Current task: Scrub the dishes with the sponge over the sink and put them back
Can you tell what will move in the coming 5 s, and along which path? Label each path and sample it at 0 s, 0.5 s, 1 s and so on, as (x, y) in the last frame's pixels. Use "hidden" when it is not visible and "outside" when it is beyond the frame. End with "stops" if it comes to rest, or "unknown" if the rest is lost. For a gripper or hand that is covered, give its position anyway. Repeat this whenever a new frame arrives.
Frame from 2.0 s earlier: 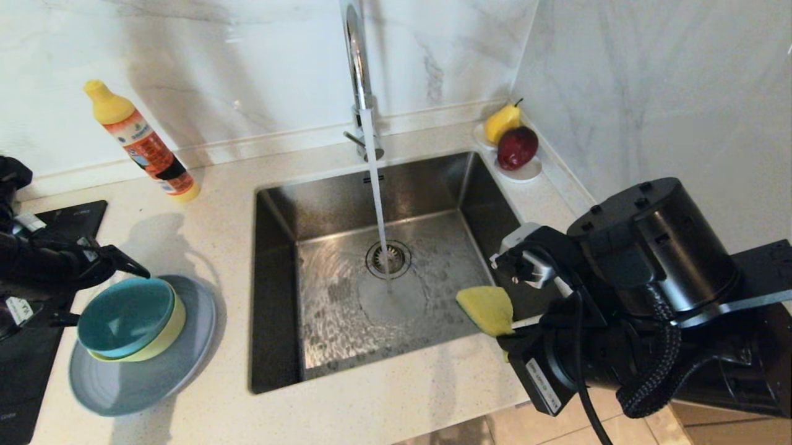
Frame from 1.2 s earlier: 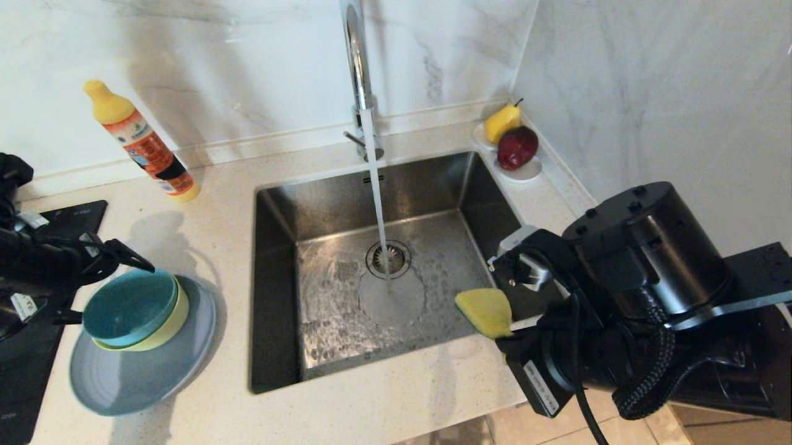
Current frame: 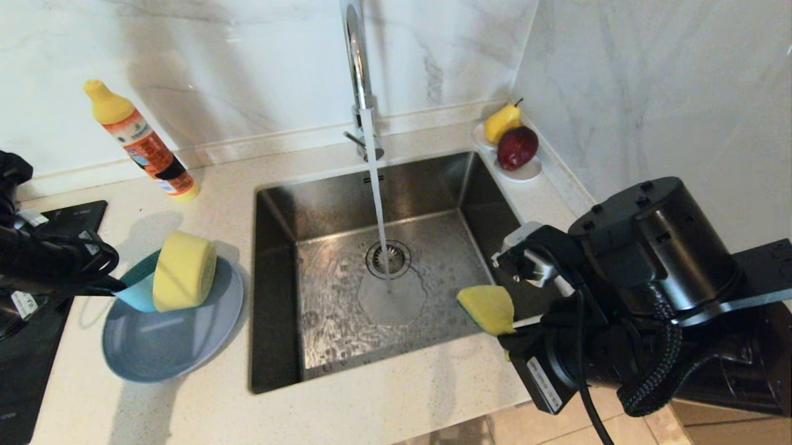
teal bowl: (155, 279) (140, 270) (122, 263) (114, 260) (97, 245) (78, 211) (56, 187) (41, 239) (26, 285) (21, 307) (19, 309)
yellow bowl: (184, 271) (193, 273) (204, 281) stops
robot's left gripper: (105, 289) (83, 282) (60, 274) (52, 273) (31, 262) (2, 206) outside outside outside outside outside
robot's right gripper: (518, 341) (518, 340) (517, 340) (517, 340) (516, 340) (519, 336) (531, 334) stops

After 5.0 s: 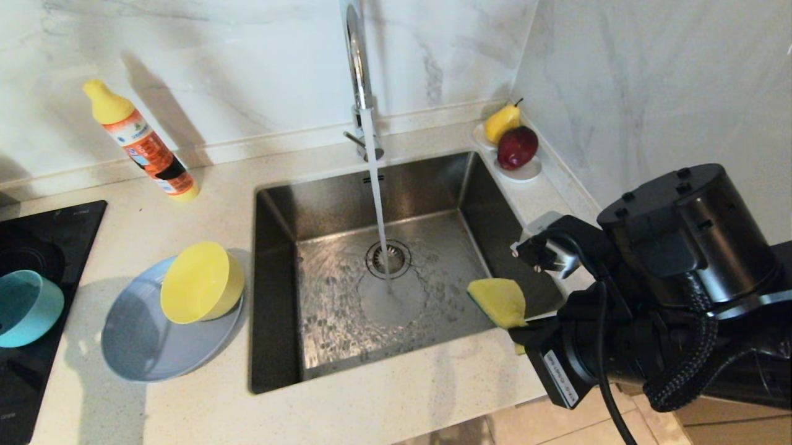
teal bowl: (19, 309) (19, 309) (19, 309) (18, 312) (12, 273) (12, 215) (143, 194) (275, 172) (333, 191) (364, 207) (373, 214)
yellow and green sponge: (500, 309) (503, 309) (504, 309) (504, 309) (505, 309) (507, 308) (508, 288) (509, 268) (512, 262) stops
robot's left gripper: outside outside outside outside outside outside (97, 180) (246, 179) (304, 210) (341, 219) (344, 229)
robot's right gripper: (530, 334) (533, 334) (534, 333) (533, 333) (535, 334) (537, 334) (533, 307) (534, 288) stops

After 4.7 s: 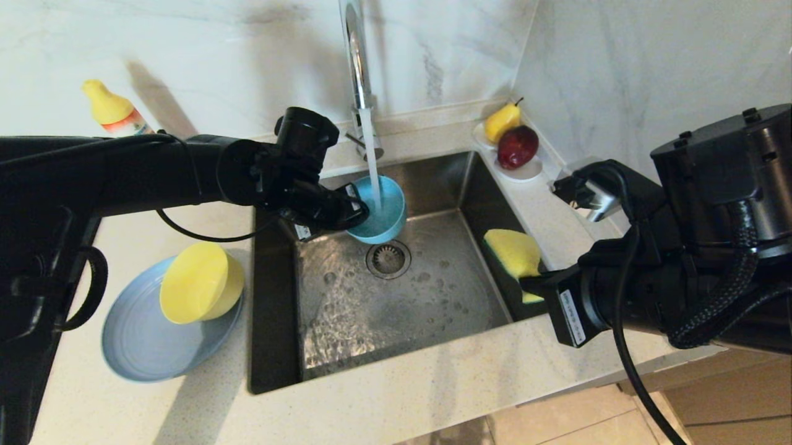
teal bowl: (372, 210) (373, 216) (374, 222) (371, 225) (349, 213) (329, 194) (306, 142) (294, 107) (284, 87) (288, 100) (298, 125)
yellow and green sponge: (515, 263) (516, 264) (517, 264) (519, 265) (521, 268) (523, 273) (525, 276) (526, 276) stops
robot's left gripper: (345, 221) (345, 231) (349, 234) (342, 236) (320, 232) (294, 201) (270, 150) (259, 118) (243, 95) (230, 84) (250, 113)
robot's right gripper: (541, 284) (540, 284) (544, 285) (545, 287) (548, 292) (549, 295) stops

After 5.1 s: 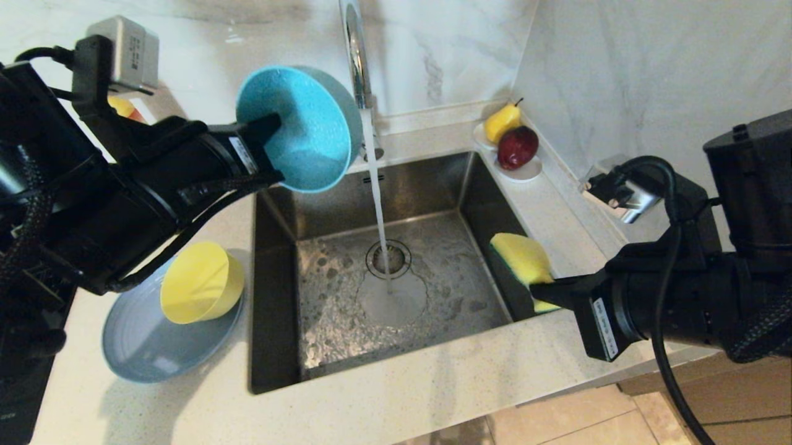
teal bowl: (299, 129) (325, 261) (354, 267) (378, 259) (379, 245) (378, 245) (379, 248) (380, 252) (382, 258) (382, 265) (384, 266)
yellow and green sponge: (526, 269) (529, 230) (492, 228) (447, 239) (409, 257) (394, 264) (393, 260) (393, 255) (392, 251) (390, 248) (394, 244)
robot's left gripper: (259, 131) (287, 260) (334, 267) (347, 266) (343, 252) (341, 250) (337, 255) (343, 247) (345, 260) (345, 271) (345, 271)
robot's right gripper: (556, 291) (561, 251) (535, 214) (472, 255) (426, 272) (410, 279) (404, 269) (400, 262) (406, 253) (402, 242) (414, 225)

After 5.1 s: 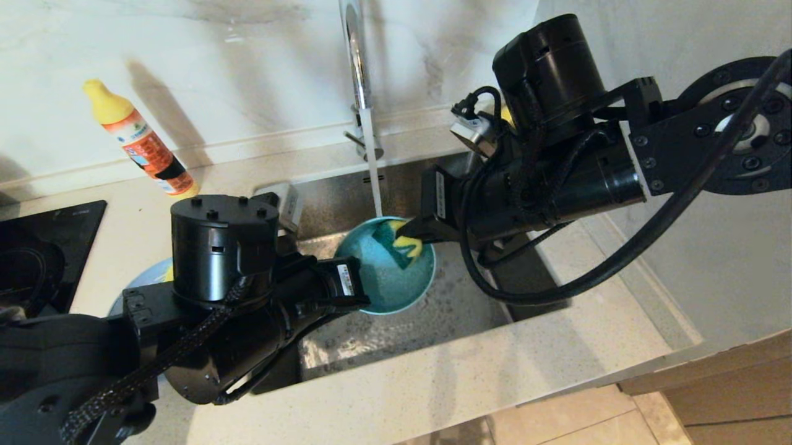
teal bowl: (385, 266) (380, 264) (378, 262) (378, 258) (376, 255) (371, 254) (365, 253) (364, 257) (364, 265) stops
yellow and green sponge: (396, 244) (407, 230) (412, 225) (407, 234) (401, 242) (392, 247) (382, 252) (380, 251) (379, 248) (385, 238) (406, 213)
robot's left gripper: (345, 269) (343, 263) (341, 263) (342, 261) (338, 251) (334, 245) (330, 251) (327, 264) stops
robot's right gripper: (421, 228) (437, 221) (447, 210) (439, 224) (415, 253) (403, 260) (389, 250) (390, 244) (397, 234) (408, 223) (421, 212)

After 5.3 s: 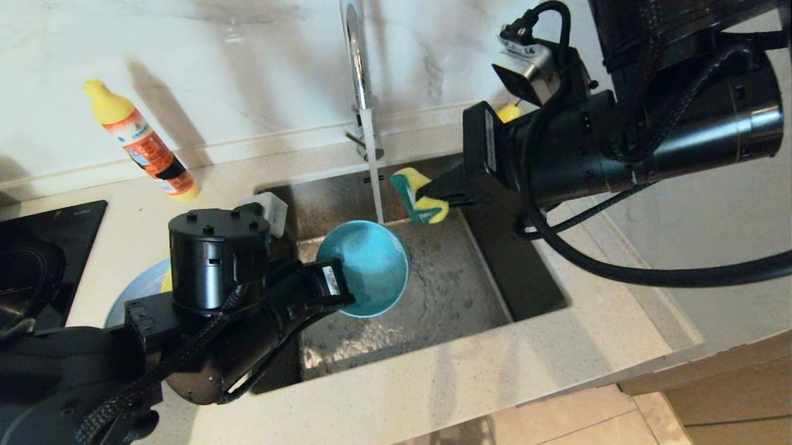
teal bowl: (363, 268) (360, 265) (357, 263) (356, 258) (358, 250) (360, 241) (359, 246) (355, 263) (361, 260) (367, 255) (372, 251)
yellow and green sponge: (420, 197) (449, 209) (479, 222) (500, 233) (506, 242) (511, 252) (516, 257) (519, 258) (521, 260) stops
robot's left gripper: (327, 270) (314, 272) (319, 271) (331, 267) (339, 255) (337, 250) (333, 253) (326, 276) (333, 269) (342, 269) (346, 265)
robot's right gripper: (437, 192) (487, 177) (520, 225) (527, 240) (538, 259) (537, 255) (543, 263) (546, 265) (550, 266) (551, 268) (552, 272)

